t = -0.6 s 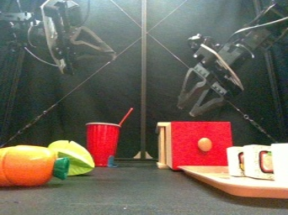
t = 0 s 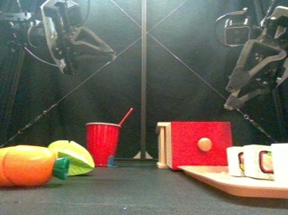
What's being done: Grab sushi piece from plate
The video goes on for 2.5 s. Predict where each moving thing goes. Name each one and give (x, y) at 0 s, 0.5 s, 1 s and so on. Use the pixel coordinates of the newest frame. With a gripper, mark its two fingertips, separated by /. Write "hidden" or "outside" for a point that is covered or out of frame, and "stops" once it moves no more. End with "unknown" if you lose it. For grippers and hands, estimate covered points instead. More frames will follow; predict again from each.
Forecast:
white sushi roll piece with green and orange filling: (242, 162) (242, 162) (242, 162) (242, 162) (243, 161) (239, 146)
white sushi roll piece with red-edged filling: (261, 162) (258, 162) (255, 162) stops
right gripper: (228, 90)/(226, 107) (228, 116)/(225, 128) (228, 141)/(223, 149) (231, 152)/(226, 155) (235, 157)/(231, 156) (231, 144)/(229, 140)

